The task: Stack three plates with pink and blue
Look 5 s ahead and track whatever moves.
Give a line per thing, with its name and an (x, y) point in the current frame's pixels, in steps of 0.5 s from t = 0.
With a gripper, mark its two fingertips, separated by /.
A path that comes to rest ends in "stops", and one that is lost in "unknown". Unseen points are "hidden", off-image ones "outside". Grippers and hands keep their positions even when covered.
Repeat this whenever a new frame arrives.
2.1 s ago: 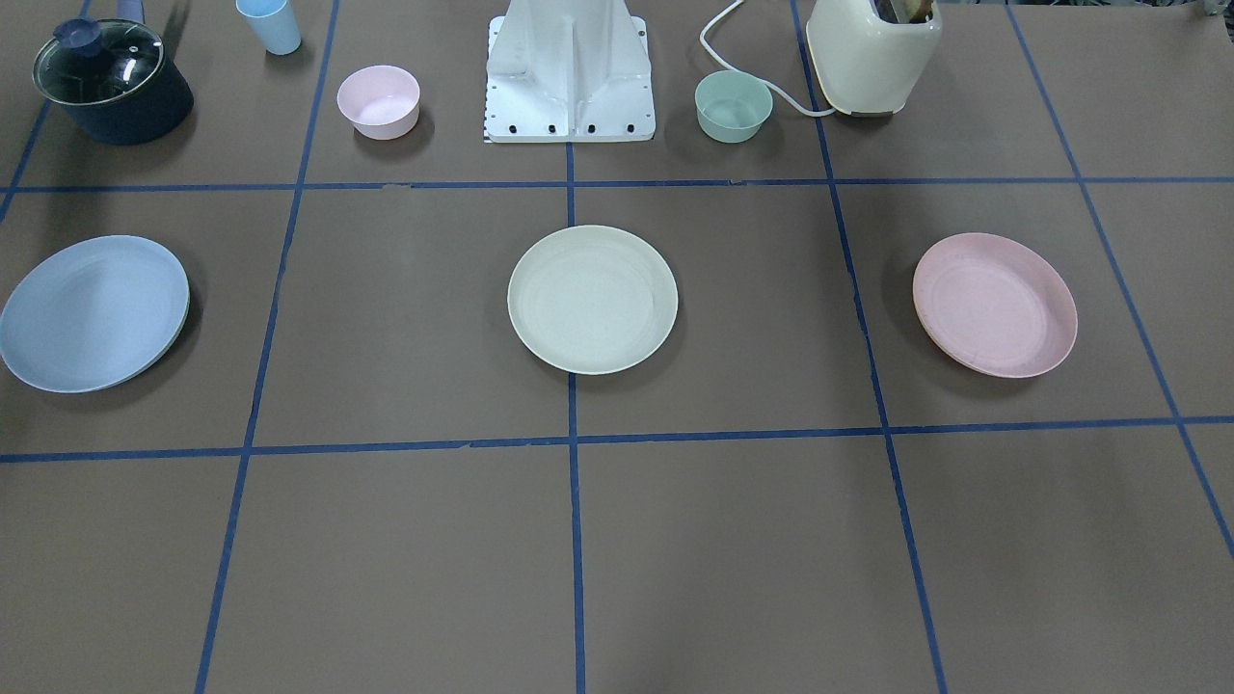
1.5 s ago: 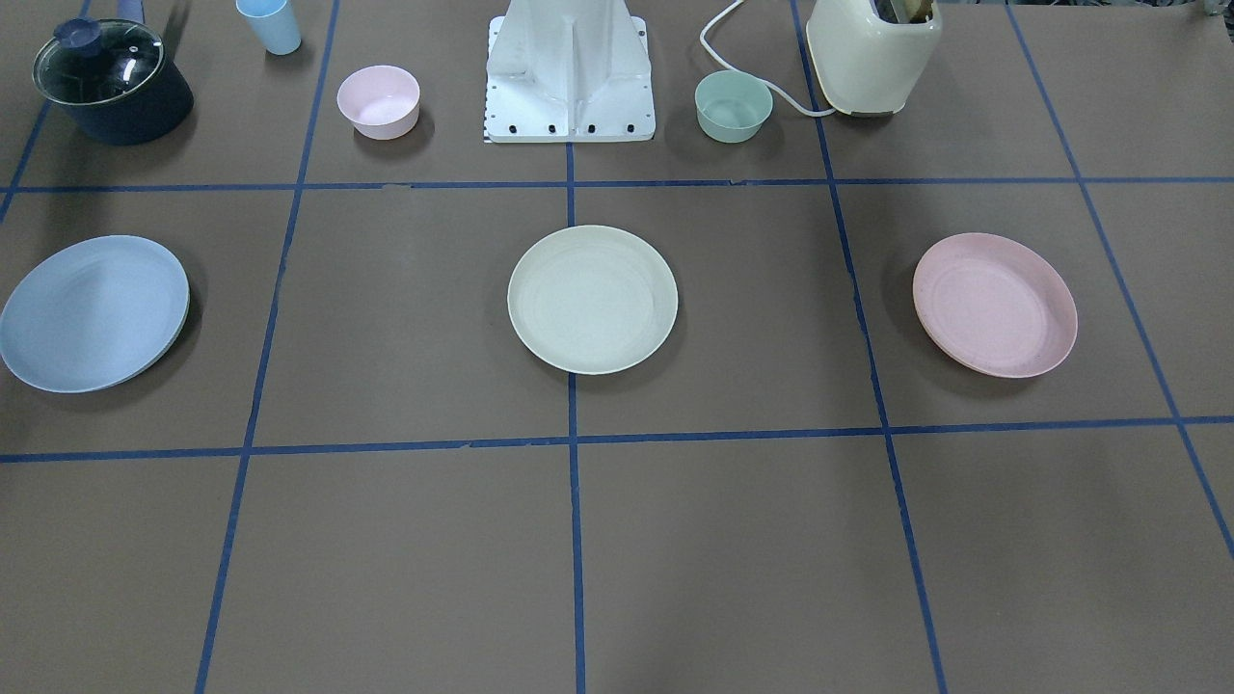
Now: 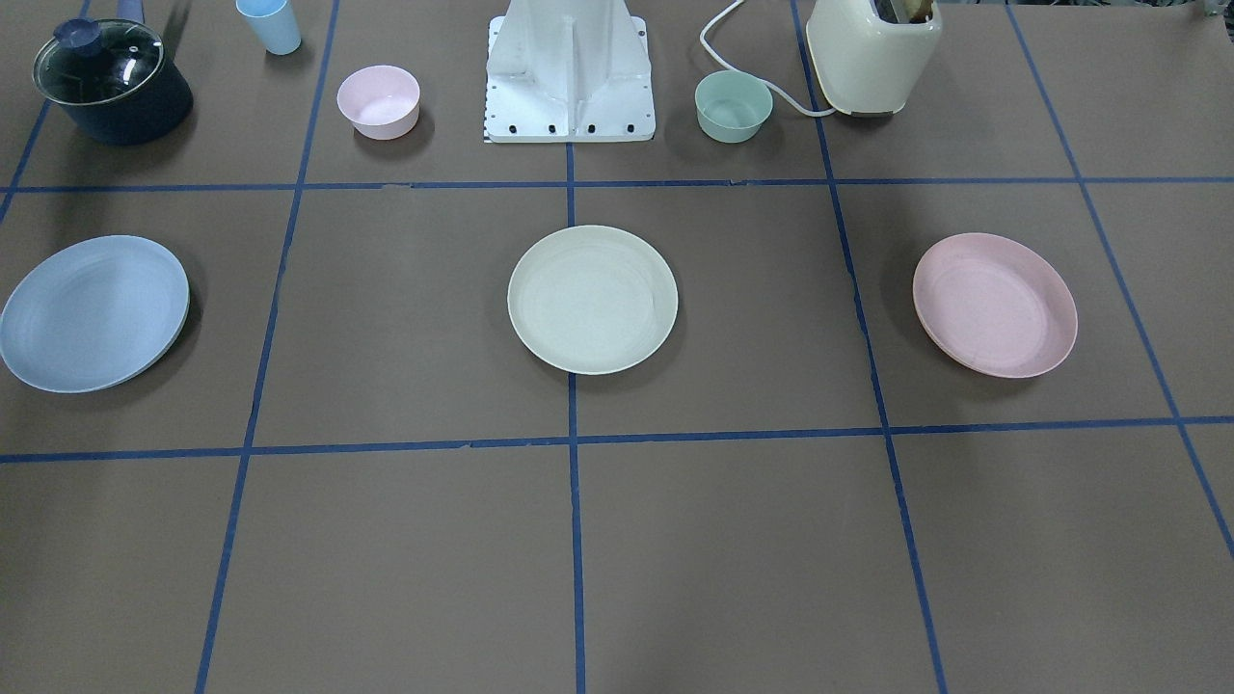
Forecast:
pink plate: (995, 305) (995, 305) (995, 305) (989, 305) (975, 304) (928, 296) (861, 289) (711, 286) (597, 285) (593, 289) (589, 294)
robot's left gripper: outside (1170, 323)/(1099, 294) (1120, 340)/(1054, 325) (1092, 340)/(1036, 326) (1053, 334)/(1045, 332) (1035, 322)/(1031, 320) (962, 317)/(959, 315) (770, 309)/(767, 308) (680, 303)/(676, 302) (670, 300)/(666, 298) (684, 299)/(648, 286)

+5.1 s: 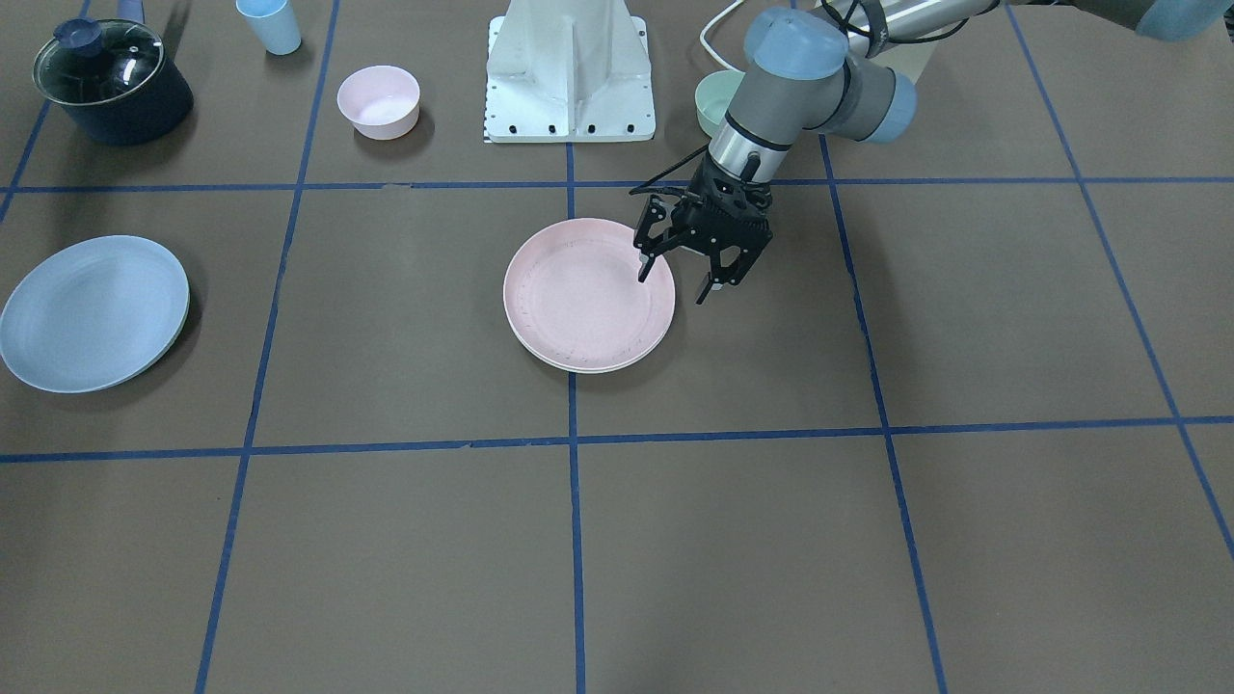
blue plate: (93, 312) (93, 312) (93, 312) (94, 312) (96, 312) (98, 312) (99, 312) (104, 312) (149, 309) (195, 306) (292, 297)
robot's left gripper: (695, 300)/(645, 280) (773, 325)/(708, 292) (788, 327)/(725, 292) (789, 327)/(725, 293) (789, 328)/(725, 293) (789, 328)/(725, 293) (789, 329)/(726, 295) (789, 329)/(726, 295) (789, 329)/(725, 295) (788, 328)/(724, 294) (805, 334)/(739, 299)
robot's right gripper: outside outside (31, 299)/outside (42, 311)/outside (41, 314)/outside (26, 319)/(16, 319) (31, 320)/(14, 321) (34, 322)/(17, 323) (33, 324)/(29, 325) (79, 310)/(76, 310) (226, 325)/(223, 326)

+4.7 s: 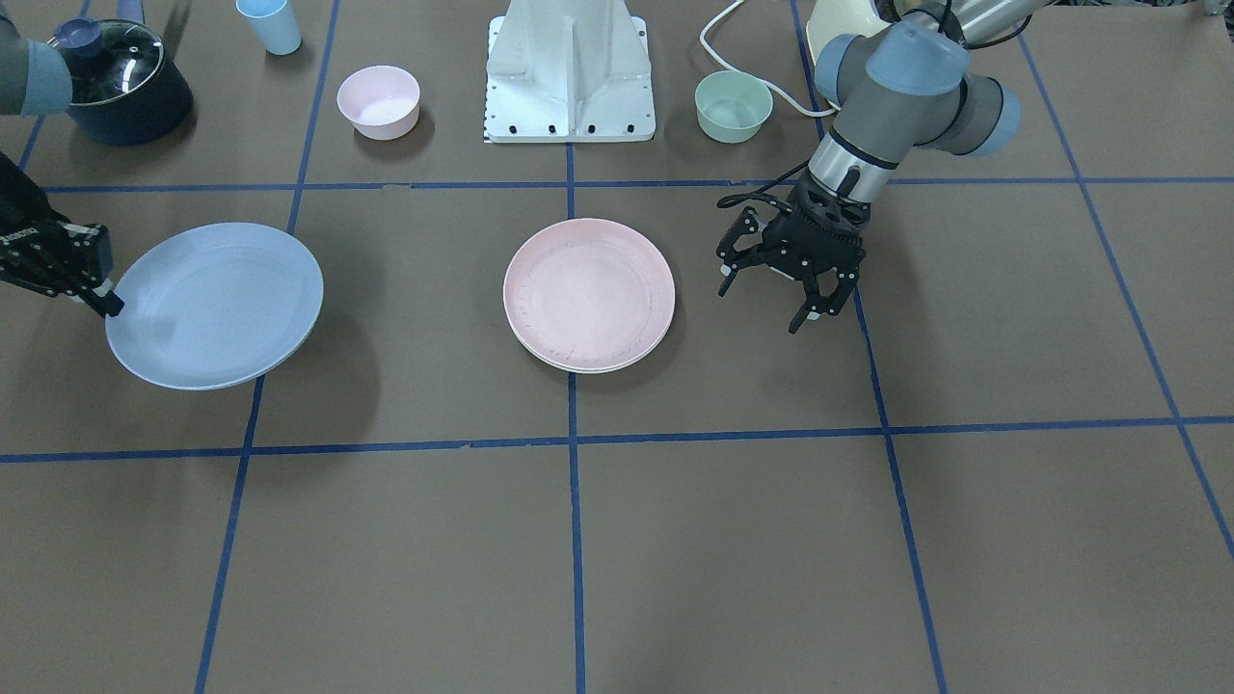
blue plate: (214, 305) (348, 292) (483, 280) (586, 273) (588, 286) stops
robot's left gripper: (788, 328)/(724, 294) (859, 345)/(790, 308) (1036, 363)/(957, 321) (1057, 362)/(975, 320) (1058, 361)/(977, 320) (1107, 347)/(1024, 310) outside/(1160, 316) outside outside outside outside
robot's right gripper: (123, 313)/(120, 314) (315, 327)/(312, 328) (467, 297)/(464, 298) (512, 273)/(508, 273) (528, 282)/(479, 287) (423, 318)/(343, 322) (115, 351)/(16, 363) outside outside stops

